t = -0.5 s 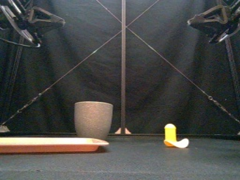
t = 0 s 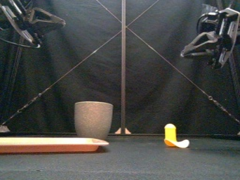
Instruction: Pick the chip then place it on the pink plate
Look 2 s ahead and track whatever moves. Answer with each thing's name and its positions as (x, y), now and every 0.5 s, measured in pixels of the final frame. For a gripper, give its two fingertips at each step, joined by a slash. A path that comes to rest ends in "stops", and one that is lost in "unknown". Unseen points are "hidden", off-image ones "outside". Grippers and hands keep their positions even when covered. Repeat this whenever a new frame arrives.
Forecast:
left gripper: (65, 23)/(64, 25) (65, 27)/(64, 29) (64, 36)/(63, 38) (63, 40)/(62, 42) (62, 42)/(60, 45)
right gripper: (181, 54)/(182, 56) (193, 80)/(203, 103) (184, 98)/(200, 120) (170, 120)/(192, 140) (162, 125)/(186, 145)

